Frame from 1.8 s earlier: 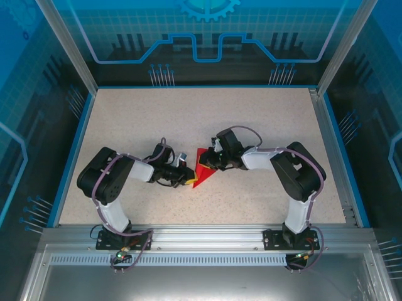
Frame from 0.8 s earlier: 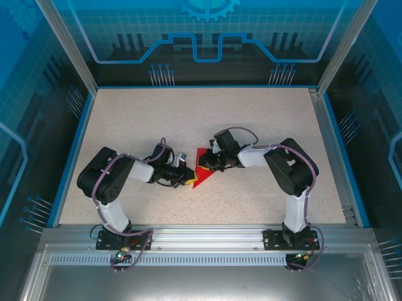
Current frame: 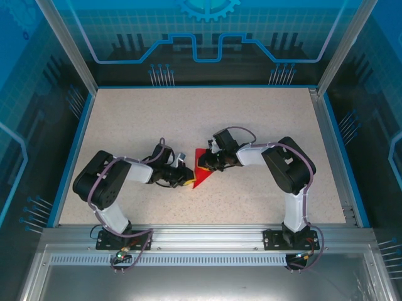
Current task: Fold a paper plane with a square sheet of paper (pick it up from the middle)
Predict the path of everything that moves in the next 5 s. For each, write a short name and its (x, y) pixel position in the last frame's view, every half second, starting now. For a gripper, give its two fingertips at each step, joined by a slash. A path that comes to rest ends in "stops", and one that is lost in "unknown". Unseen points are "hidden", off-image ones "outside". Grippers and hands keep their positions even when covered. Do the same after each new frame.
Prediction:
robot's left gripper: (195, 180)/(195, 179) (194, 180)/(194, 180) (193, 182)/(194, 182) (192, 184)/(195, 183) (193, 185)/(193, 185) (194, 186)/(194, 186) (196, 189)/(196, 189) (195, 194)/(196, 194) (195, 184)/(195, 184) (201, 175)/(201, 175) (201, 180)/(201, 180)

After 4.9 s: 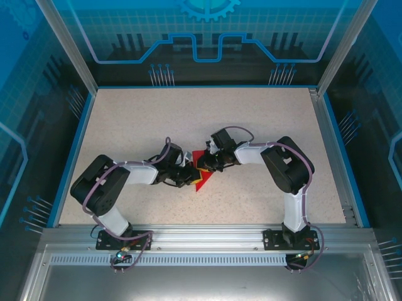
robot's left gripper: (201, 179)/(201, 179) (201, 185)/(201, 185) (200, 190)/(200, 190) (194, 195)/(194, 195) (200, 178)/(200, 178) (198, 181)/(198, 181) (196, 182)/(196, 182) stops
robot's right gripper: (198, 168)/(200, 169) (198, 168)/(200, 169) (198, 168)/(200, 169) (197, 168)/(199, 169) (196, 167)/(198, 168) (196, 167)/(198, 168) (199, 161)/(201, 162) (195, 170)/(195, 170) (196, 171)/(197, 171) (203, 158)/(204, 158) (209, 147)/(210, 147)

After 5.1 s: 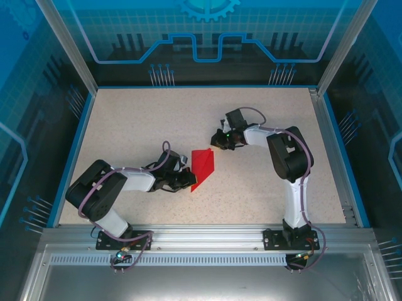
robot's left gripper: (195, 183)/(195, 183) (195, 183)/(195, 183) (195, 183)/(195, 183) (192, 188)/(192, 188) (186, 197)/(186, 197) (188, 184)/(190, 183) (195, 181)/(195, 181) (195, 181)/(195, 181) (195, 181)/(195, 181) (194, 182)/(194, 182) (191, 185)/(194, 183)
robot's right gripper: (211, 144)/(213, 145) (204, 147)/(205, 148) (199, 165)/(200, 165) (199, 166)/(200, 166) (199, 166)/(200, 166) (199, 166)/(200, 166) (199, 165)/(199, 166) (196, 163)/(196, 163) (198, 167)/(199, 167) (213, 147)/(215, 147) (212, 154)/(218, 156)

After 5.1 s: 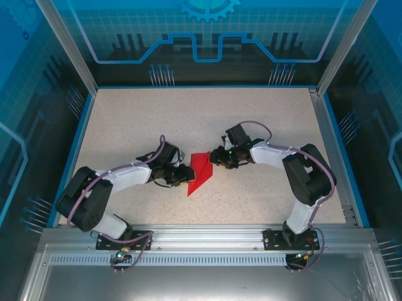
red folded paper: (200, 170) (200, 170) (200, 170) (199, 170) (199, 170) (199, 169) (205, 161) (226, 150) (219, 157) (205, 166) (199, 171)
robot's left gripper: (189, 181)/(194, 179) (185, 173)/(192, 170) (188, 174)/(193, 172) (188, 174)/(192, 173) (188, 174)/(192, 173) (187, 175)/(191, 174) (178, 166)/(183, 164) (159, 164)/(171, 160) (148, 166)/(164, 158) (146, 169)/(162, 161) (146, 170)/(162, 162)
robot's right gripper: (211, 161)/(217, 164) (207, 171)/(214, 174) (205, 169)/(211, 172) (203, 167)/(209, 171) (199, 165)/(204, 168) (199, 165)/(200, 166) (204, 157)/(205, 158) (224, 145)/(226, 145) (221, 152)/(222, 151) (201, 165)/(204, 163) (184, 171)/(198, 166)

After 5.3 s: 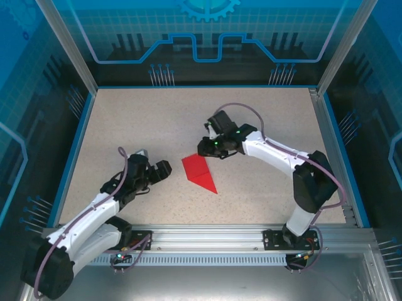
robot's left gripper: (151, 174)/(167, 166) (167, 173)/(184, 166) (174, 174)/(190, 167) (175, 174)/(191, 167) (178, 174)/(193, 167) (180, 173)/(195, 165) (181, 172)/(196, 165) (181, 173)/(196, 165) (181, 173)/(196, 165) (183, 171)/(197, 162) (186, 165)/(194, 155)
robot's right gripper: (199, 153)/(204, 154) (200, 165)/(202, 165) (204, 164)/(207, 165) (207, 156)/(209, 157) (210, 172)/(211, 173) (211, 174)/(212, 174) (211, 165)/(216, 167) (208, 173)/(216, 174) (208, 176)/(213, 177) (212, 175)/(213, 175) (207, 169)/(208, 169)

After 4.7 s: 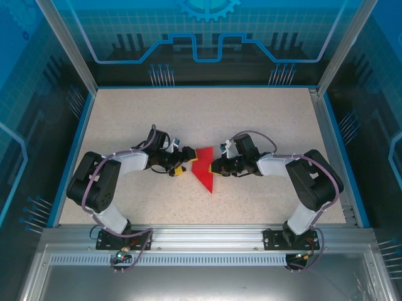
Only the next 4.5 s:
robot's left gripper: (185, 169)/(197, 159) (189, 162)/(196, 154) (189, 159)/(192, 154) (187, 161)/(192, 152) (189, 158)/(192, 151) (190, 155)/(190, 155) (196, 164)/(196, 164) stops
robot's right gripper: (209, 171)/(210, 171) (206, 169)/(207, 170) (204, 168)/(205, 169) (205, 168)/(205, 169) (204, 167)/(204, 167) (204, 168)/(206, 168) (213, 169)/(221, 172) (205, 178)/(214, 175) (202, 190)/(208, 183) (205, 186)/(210, 181)

